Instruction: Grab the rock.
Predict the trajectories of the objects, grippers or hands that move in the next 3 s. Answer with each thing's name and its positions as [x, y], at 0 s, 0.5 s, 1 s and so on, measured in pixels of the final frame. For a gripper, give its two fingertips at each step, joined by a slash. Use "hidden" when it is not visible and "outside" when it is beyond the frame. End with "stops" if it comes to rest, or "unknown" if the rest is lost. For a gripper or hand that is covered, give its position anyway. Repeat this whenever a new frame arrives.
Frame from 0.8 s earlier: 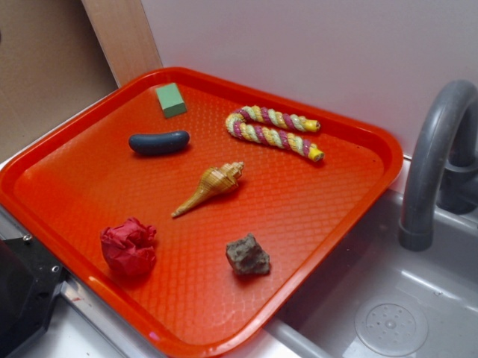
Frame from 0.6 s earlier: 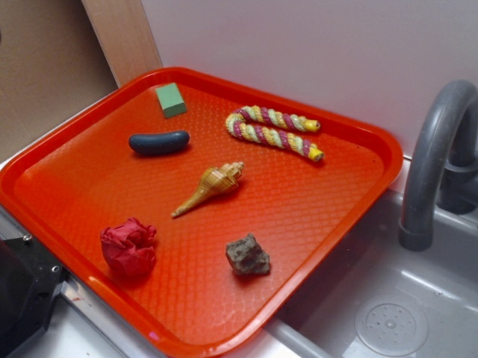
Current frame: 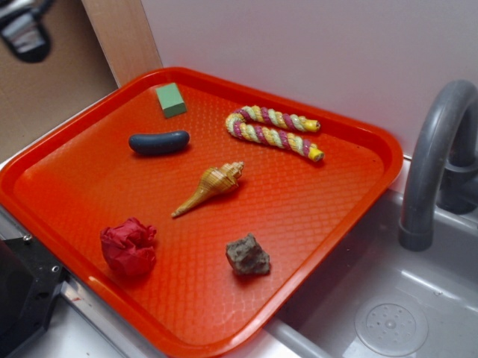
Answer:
robot's right gripper: [56, 15]/[71, 43] [205, 49]/[186, 96] [260, 164]/[212, 210] [274, 215]/[234, 268] [280, 233]/[248, 287] [269, 237]/[246, 276] [202, 87]/[201, 122]

